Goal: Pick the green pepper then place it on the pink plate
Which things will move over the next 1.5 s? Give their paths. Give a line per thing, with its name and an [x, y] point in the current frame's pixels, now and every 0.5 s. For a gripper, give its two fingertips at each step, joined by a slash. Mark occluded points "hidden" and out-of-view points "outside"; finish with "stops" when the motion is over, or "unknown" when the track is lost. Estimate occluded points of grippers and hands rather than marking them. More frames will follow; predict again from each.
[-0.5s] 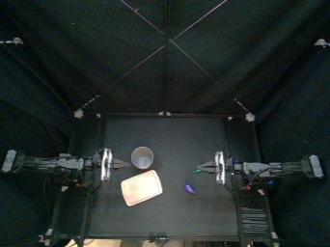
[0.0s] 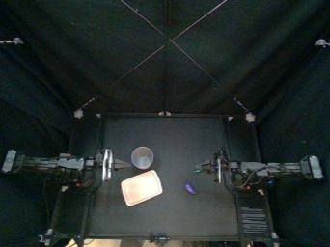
right gripper: [195, 167]/[195, 166] [196, 166]/[197, 161] [201, 168]/[200, 162] [205, 169]/[202, 163]

